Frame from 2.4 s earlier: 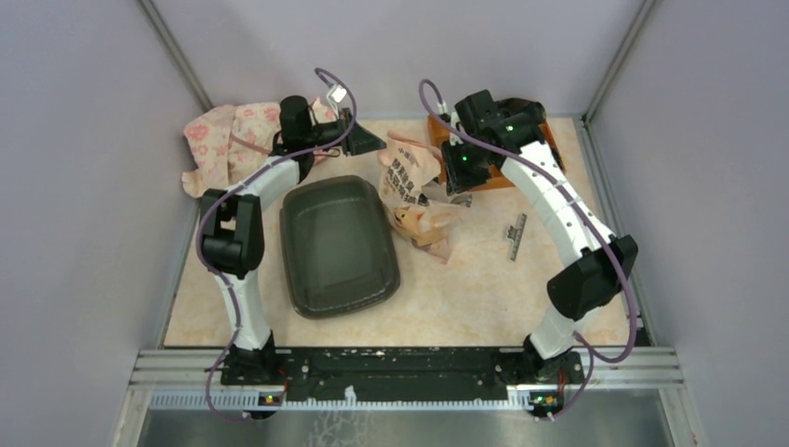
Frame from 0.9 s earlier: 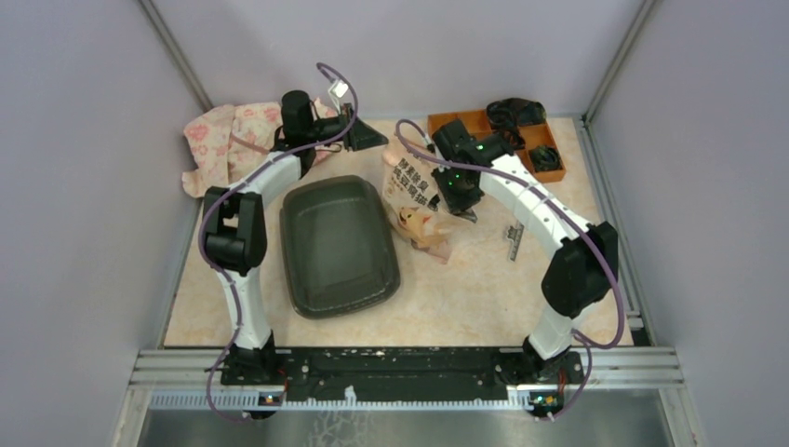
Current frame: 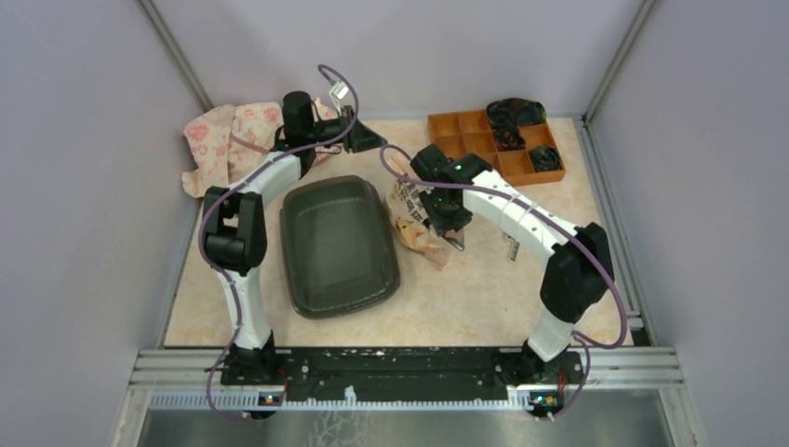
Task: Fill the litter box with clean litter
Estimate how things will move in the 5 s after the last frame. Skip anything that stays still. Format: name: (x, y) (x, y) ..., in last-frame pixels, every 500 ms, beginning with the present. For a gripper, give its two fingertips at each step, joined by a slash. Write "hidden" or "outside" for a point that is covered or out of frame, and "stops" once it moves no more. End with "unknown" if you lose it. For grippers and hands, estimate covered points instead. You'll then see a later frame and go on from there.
peach printed litter bag: (420, 211) (421, 219) (420, 226) (417, 230) (416, 227) (418, 217) (420, 214) (421, 218) (420, 214) (419, 206) (417, 198)
metal scoop: (444, 227) (449, 242) (449, 253) (446, 261) (442, 259) (440, 248) (439, 243) (438, 241) (437, 237) (436, 231) (435, 226)
robot's left gripper: (387, 142)/(387, 142) (386, 145)/(387, 145) (377, 130)/(379, 130) (375, 130)/(378, 131) (376, 133)/(378, 133) (375, 135)/(378, 136) (375, 136)/(378, 136) (376, 137)/(379, 138) stops
robot's right gripper: (444, 235)/(454, 230) (451, 257)/(460, 253) (451, 265)/(459, 261) (447, 273)/(454, 270) (439, 273)/(444, 271) (437, 251)/(442, 249) (432, 225)/(437, 222) (437, 236)/(442, 233) (436, 251)/(441, 248) (425, 229)/(430, 227) (439, 200)/(439, 200)

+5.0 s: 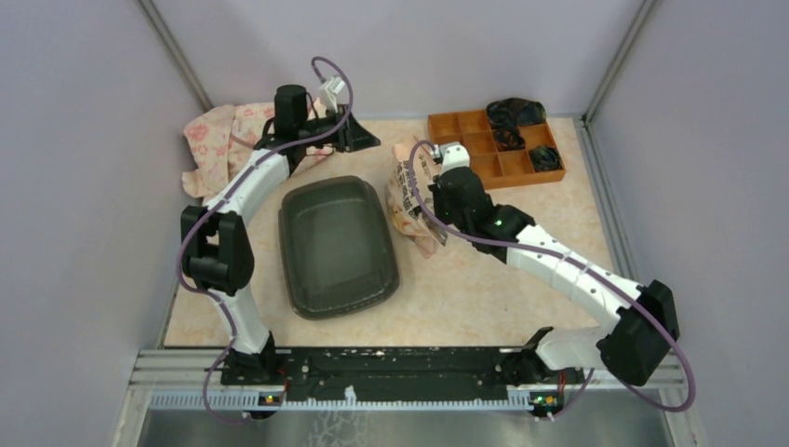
robot's right gripper: (438, 201)/(438, 201) (437, 213)/(440, 212) (420, 216)/(429, 212) (433, 217)/(437, 215) (431, 218)/(434, 217) (432, 222)/(434, 222) (427, 219)/(435, 216) (425, 234)/(436, 229) (425, 234)/(436, 230) (425, 225)/(431, 223) (424, 216)/(430, 214)

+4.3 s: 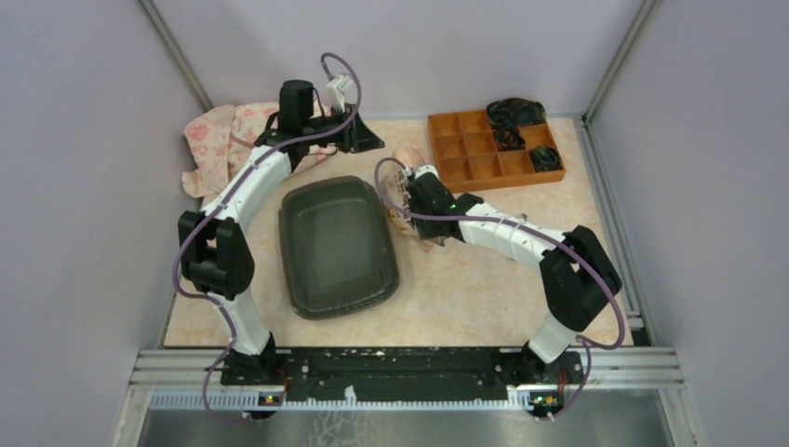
peach printed litter bag: (412, 198) (412, 193) (413, 189) (414, 192) (415, 195) (415, 194) (415, 193) (417, 189) (430, 205) (434, 220) (418, 215)
robot's left gripper: (382, 143)/(385, 144) (381, 142)/(384, 143) (381, 142)/(384, 143) (381, 147)/(384, 148) (381, 150)/(384, 150) (381, 150)/(384, 150) (381, 150)/(384, 151) (382, 149)/(384, 150) (385, 150)/(388, 151) (390, 153)/(393, 154) (400, 172)/(403, 173)
robot's right gripper: (425, 229)/(436, 225) (425, 221)/(430, 219) (430, 206)/(435, 204) (437, 228)/(443, 226) (437, 237)/(442, 235) (433, 243)/(439, 241) (426, 231)/(435, 228) (433, 222)/(438, 220) (450, 223)/(455, 222) (447, 261)/(452, 260) (413, 249)/(418, 248)

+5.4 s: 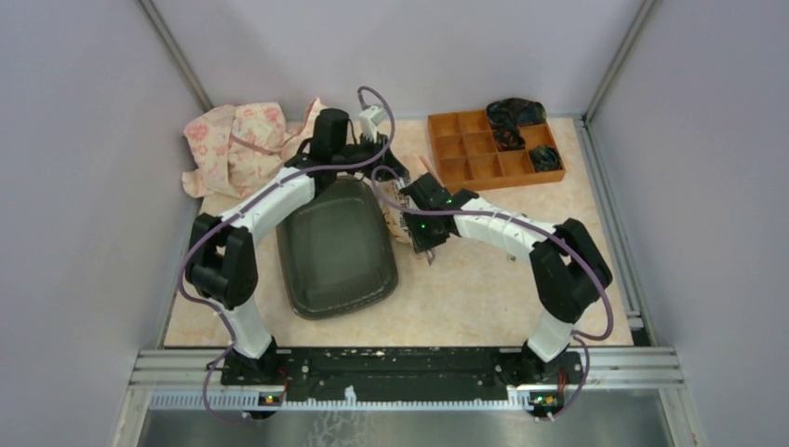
robot's left gripper: (407, 173)/(410, 175) (419, 181)/(422, 182) (432, 215)/(435, 217) (429, 213)/(432, 215) (427, 213)/(431, 215) (424, 208)/(428, 210) (420, 206)/(424, 208) (418, 205)/(423, 207) (418, 205)/(422, 207) (415, 204)/(419, 206) (410, 204)/(414, 205)
robot's right gripper: (416, 250)/(423, 247) (423, 258)/(434, 254) (418, 232)/(430, 229) (431, 235)/(436, 234) (432, 238)/(434, 238) (435, 242)/(437, 242) (438, 237)/(439, 237) (438, 231)/(439, 231) (434, 235)/(435, 235) (423, 233)/(427, 233) (419, 235)/(429, 231)

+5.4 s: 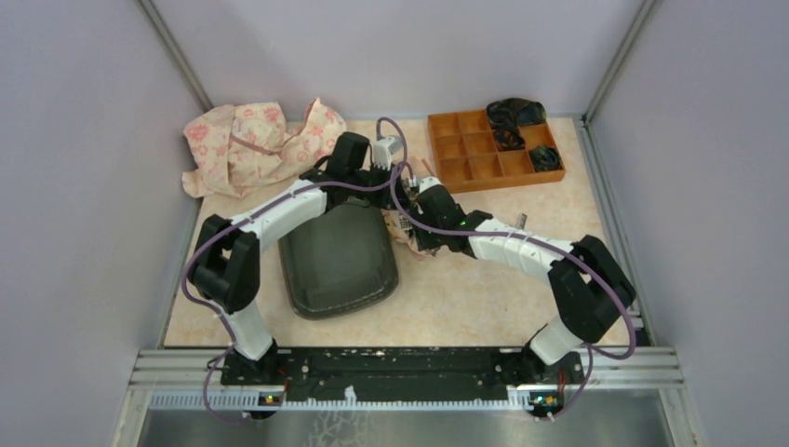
metal scoop: hidden hidden hidden hidden (420, 211) (431, 222) (435, 221) (439, 216) (473, 221) (485, 227) (476, 233)
robot's left gripper: (409, 205)/(413, 206) (407, 204)/(411, 205) (405, 202)/(409, 204) (405, 201)/(409, 203) (405, 198)/(410, 199) (407, 199)/(411, 201) (403, 195)/(410, 197) (394, 184)/(403, 187) (394, 184)/(403, 186) (394, 188)/(402, 190) (393, 192)/(401, 194)
robot's right gripper: (417, 240)/(427, 236) (414, 236)/(426, 232) (415, 234)/(422, 231) (418, 229)/(422, 228) (418, 215)/(422, 214) (434, 227)/(439, 225) (440, 215)/(445, 214) (445, 212)/(450, 211) (486, 180)/(491, 179) (487, 215)/(492, 214) (477, 217)/(482, 217)

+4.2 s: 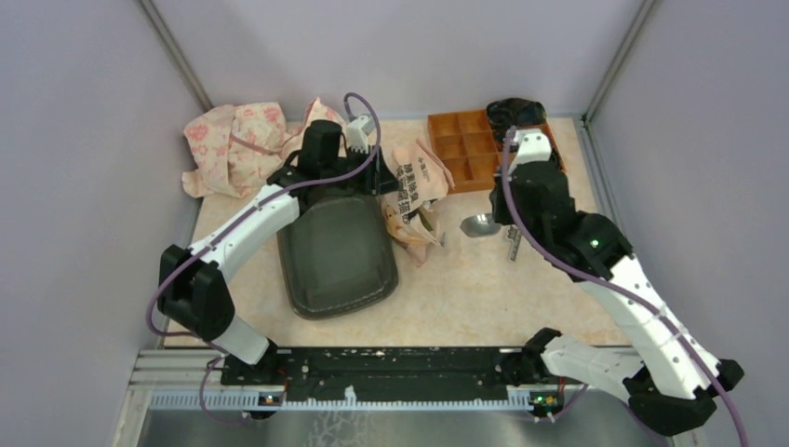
metal scoop: (491, 223) (481, 230) (471, 236) (456, 254) (446, 265) (444, 265) (443, 265) (443, 264) (444, 265) (449, 267) (457, 268)
robot's left gripper: (395, 184)/(403, 186) (393, 190)/(401, 192) (393, 191)/(401, 193) (394, 193)/(401, 195) (392, 191)/(400, 193) (391, 193)/(399, 196) (387, 191)/(394, 193) (380, 192)/(387, 195) stops
robot's right gripper: (494, 193)/(500, 192) (482, 213)/(487, 213) (467, 214)/(472, 214) (470, 289)/(470, 289) (449, 274)/(469, 275) (453, 276)/(453, 276) (442, 268)/(442, 268) (422, 257)/(442, 275) (428, 269)/(445, 285) (450, 270)/(453, 273) (459, 275)/(469, 280)

